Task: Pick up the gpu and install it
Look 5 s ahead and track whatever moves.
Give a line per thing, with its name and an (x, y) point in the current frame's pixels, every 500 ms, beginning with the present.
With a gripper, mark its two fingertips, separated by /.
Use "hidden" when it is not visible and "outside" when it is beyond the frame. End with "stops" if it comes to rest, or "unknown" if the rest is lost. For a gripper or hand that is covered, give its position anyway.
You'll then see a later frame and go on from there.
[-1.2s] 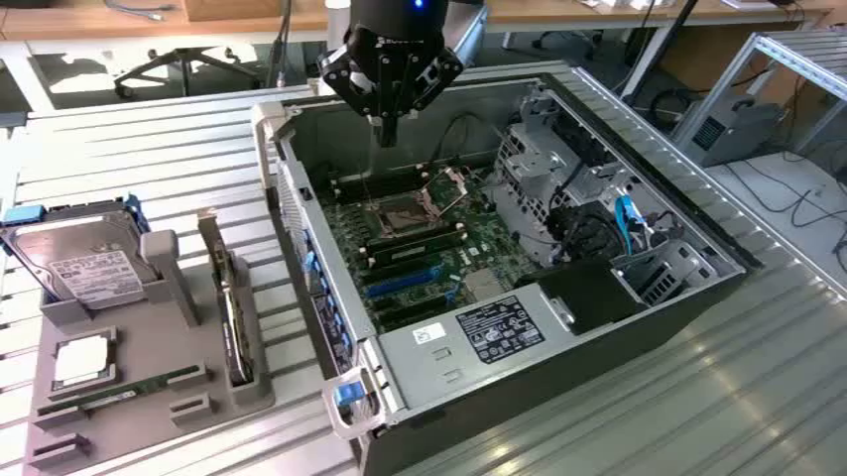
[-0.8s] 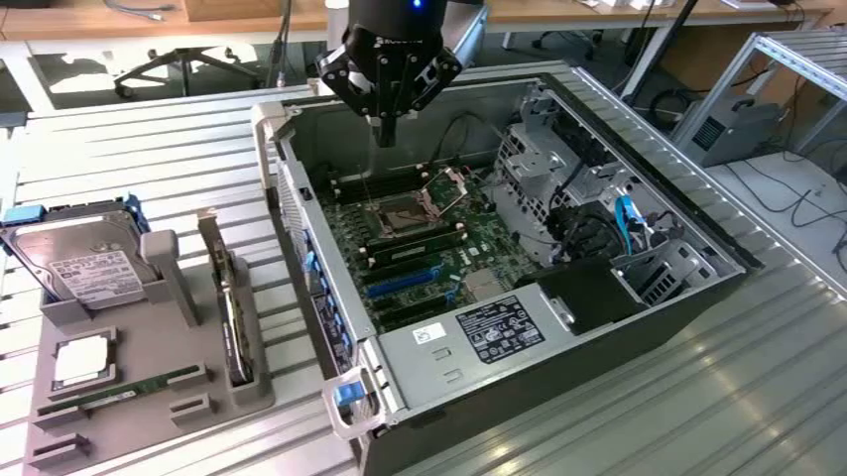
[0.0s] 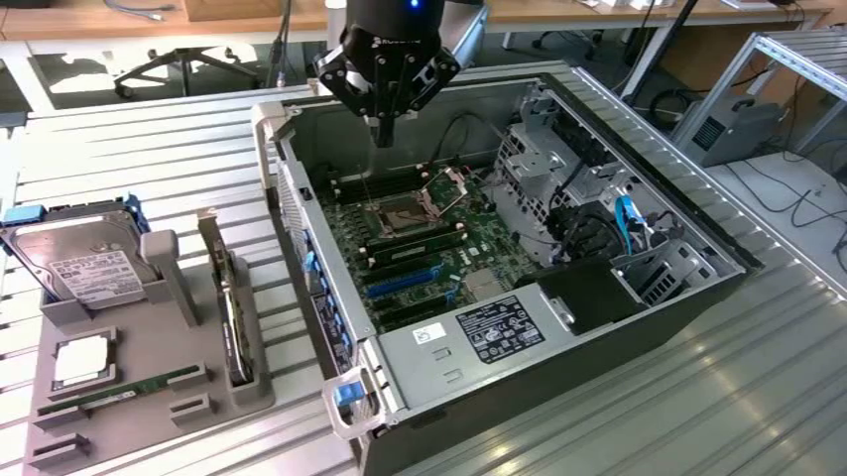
gripper: (383, 140)/(383, 140) (382, 140)/(381, 140) (380, 140)/(380, 141) (378, 141)/(377, 141) (375, 141)/(374, 142) (373, 142)/(373, 142) (373, 142)/(372, 142) stops

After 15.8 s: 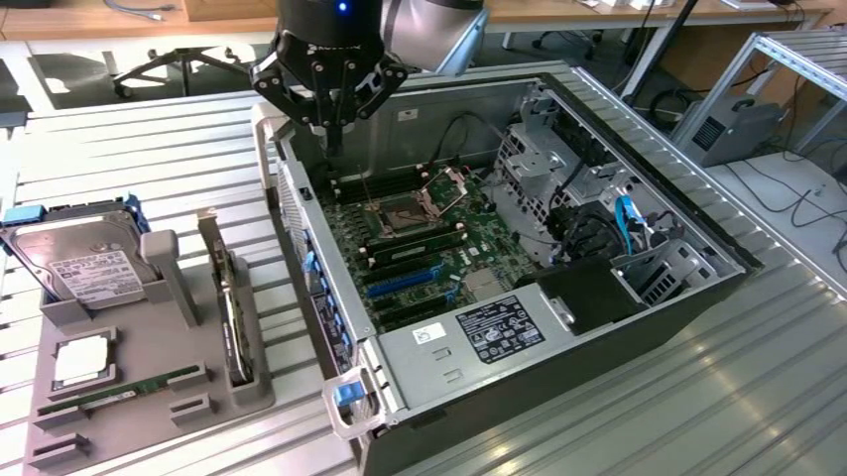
gripper: (334, 149)/(333, 149) (330, 150)/(330, 150) (327, 151)/(327, 151) (325, 151)/(324, 151) (323, 151)/(322, 151) (321, 151)/(320, 152) (319, 152)/(319, 152) (318, 152)/(317, 152) stops

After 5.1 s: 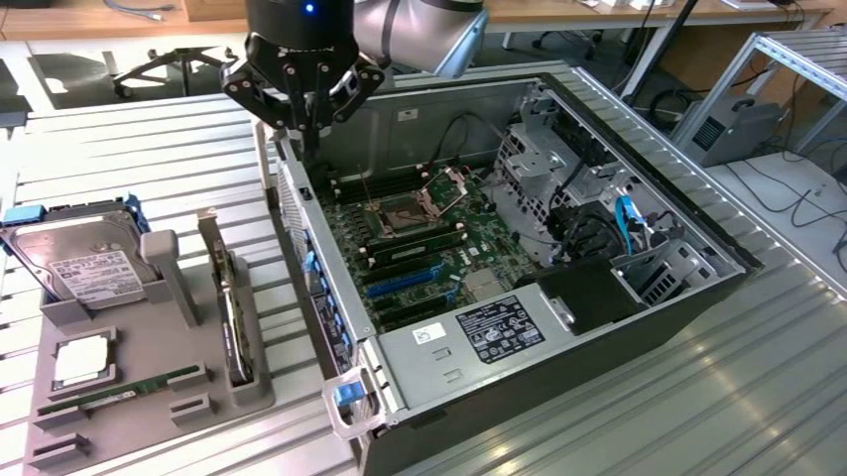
gripper: (312, 153)/(311, 153) (310, 153)/(310, 154) (309, 154)/(308, 154) (307, 154)/(306, 154) (306, 154)/(305, 154) (304, 155)/(303, 155) (302, 155)/(301, 155) (300, 155)/(299, 156) stops

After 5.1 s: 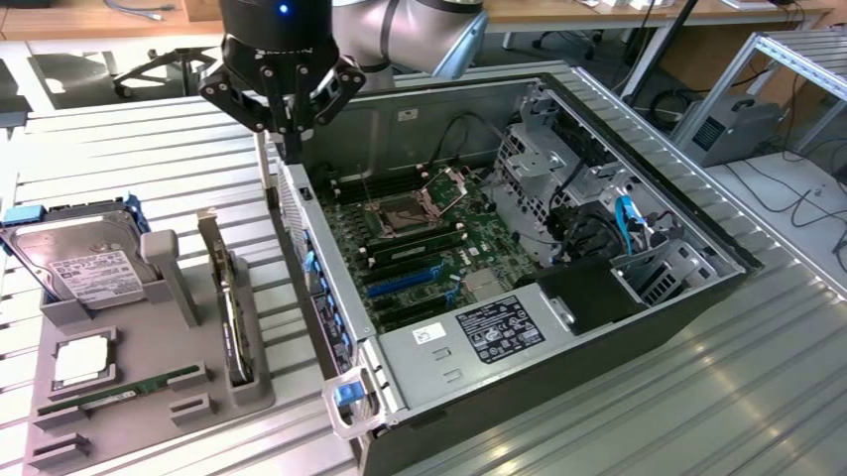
gripper: (295, 156)/(294, 156) (293, 157)/(293, 157) (291, 157)/(291, 157) (290, 157)/(289, 157) (288, 158)/(288, 158) (287, 158)/(286, 158) (285, 158)/(285, 158) (284, 159)/(283, 159) (281, 159)/(280, 159) stops

